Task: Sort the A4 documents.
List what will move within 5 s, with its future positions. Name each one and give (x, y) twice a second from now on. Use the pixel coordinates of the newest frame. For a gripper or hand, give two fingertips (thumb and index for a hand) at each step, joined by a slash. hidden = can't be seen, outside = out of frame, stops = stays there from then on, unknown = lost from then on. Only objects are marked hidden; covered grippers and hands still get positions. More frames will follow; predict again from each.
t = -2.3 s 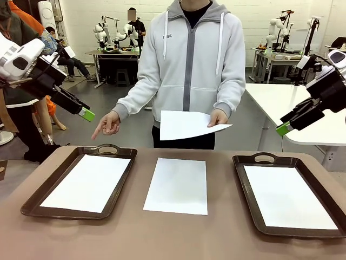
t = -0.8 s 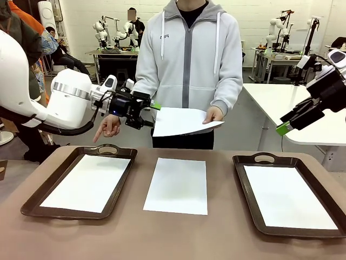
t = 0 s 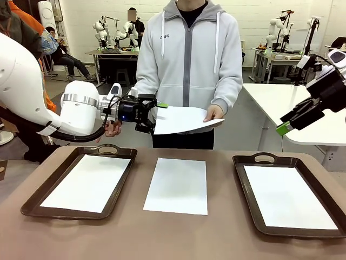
white A4 sheet: (185, 119) (184, 121) (182, 123) (181, 123) (181, 124) (180, 132) (176, 139) (173, 140) (173, 140) (173, 140) (168, 143)
hand on the right: (204, 121)/(209, 123) (203, 123)/(208, 125) (202, 124)/(207, 126) (201, 124)/(207, 126) (201, 124)/(207, 125) (204, 127)/(209, 129) (207, 133)/(209, 135) (210, 139)/(212, 142) (215, 146)/(218, 148) stops
robot's left gripper: (168, 108)/(164, 127) (169, 110)/(166, 129) (171, 112)/(169, 126) (172, 118)/(171, 122) (171, 121)/(171, 121) stops

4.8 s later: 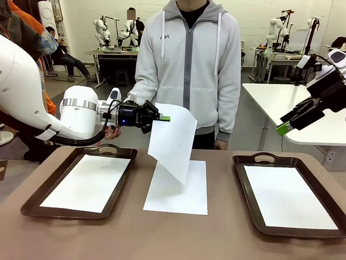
white A4 sheet: (174, 140) (160, 147) (132, 158) (105, 166) (98, 172) (92, 177) (88, 178) (87, 179) (87, 182) stops
robot's left gripper: (170, 121)/(170, 121) (159, 126)/(159, 126) (132, 136)/(132, 136) (109, 145)/(109, 146) (98, 155)/(98, 155) (92, 161)/(92, 161) (87, 161)/(85, 163) (88, 158)/(78, 165) (85, 152)/(70, 162) stops

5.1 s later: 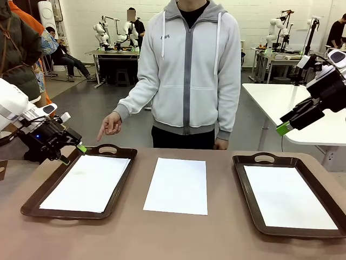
hand on the left: (110, 132)/(98, 141) (110, 131)/(98, 140) (149, 142)/(151, 140) (149, 145)/(146, 146) stops
robot's left gripper: (85, 152)/(69, 163) (85, 152)/(69, 163) (85, 152)/(69, 163) (85, 152)/(69, 163) (85, 152)/(69, 163) (85, 152)/(69, 163) (78, 141)/(62, 148) (50, 119)/(38, 120) (46, 108)/(42, 105) (55, 122)/(56, 113) (50, 124)/(51, 115)

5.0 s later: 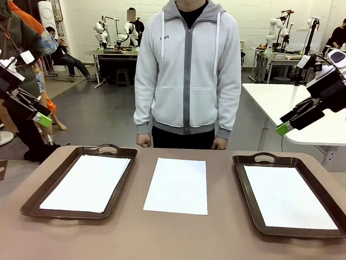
white A4 sheet: (178, 186) (178, 186) (178, 184) (181, 167) (187, 141) (185, 134) (177, 133) (177, 126) (181, 124) (186, 123) (190, 125)
hand on the left: (149, 146)/(145, 147) (152, 147)/(147, 158) (161, 157)/(157, 161) (164, 146)/(160, 147) (165, 130)/(161, 130) (165, 126)/(160, 127) (159, 123)/(154, 126) (155, 118)/(153, 122) (159, 118)/(156, 123) (152, 122)/(147, 126) (103, 136)/(86, 144)
hand on the right: (212, 148)/(216, 149) (208, 153)/(213, 162) (199, 159)/(203, 165) (198, 149)/(201, 153) (201, 133)/(206, 137) (201, 129)/(207, 131) (199, 128)/(205, 130) (200, 125)/(205, 127) (203, 124)/(207, 128) (206, 123)/(210, 128) (211, 125)/(216, 127)

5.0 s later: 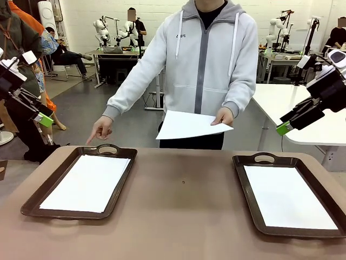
white A4 sheet: (190, 125) (189, 121) (186, 122) (184, 122) (182, 122) (181, 123) (182, 124) (180, 123) stops
hand on the left: (103, 136)/(86, 144) (109, 137)/(92, 145) (112, 135)/(96, 143) (113, 135)/(97, 144) (112, 137)/(97, 145) stops
hand on the right: (211, 125)/(216, 127) (211, 122)/(215, 127) (206, 122)/(212, 125) (203, 121)/(209, 123) (201, 121)/(207, 123) stops
robot's left gripper: (51, 124)/(52, 115) (51, 124)/(52, 115) (51, 124)/(52, 115) (51, 124)/(52, 115) (65, 124)/(67, 118) (110, 113)/(111, 120) (132, 107)/(131, 120) (145, 116)/(144, 133) (150, 114)/(149, 134) (160, 113)/(159, 133) (163, 113)/(162, 133)

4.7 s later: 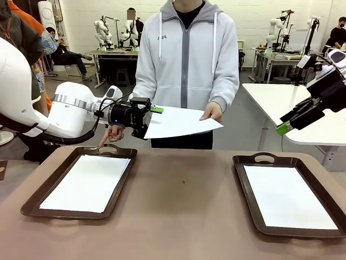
white A4 sheet: (180, 122) (179, 124) (177, 125) (177, 128) (176, 133) (176, 137) (176, 138) (170, 141) (156, 150) (136, 163) (111, 171)
hand on the right: (200, 119)/(206, 122) (199, 121)/(206, 124) (199, 122)/(205, 124) (200, 121)/(206, 124) (202, 120)/(207, 124) (204, 120)/(208, 124) (206, 121)/(208, 124) (204, 131)/(207, 134) (204, 143)/(209, 145) (211, 146)/(215, 149) (210, 146)/(214, 149)
robot's left gripper: (163, 113)/(162, 134) (162, 113)/(161, 131) (161, 120)/(160, 127) (161, 126)/(161, 130) (160, 127)/(160, 127) (160, 127)/(160, 128) (160, 127)/(160, 128) (160, 127)/(160, 128) (157, 132)/(157, 132) (131, 144)/(131, 144) (107, 153)/(107, 153)

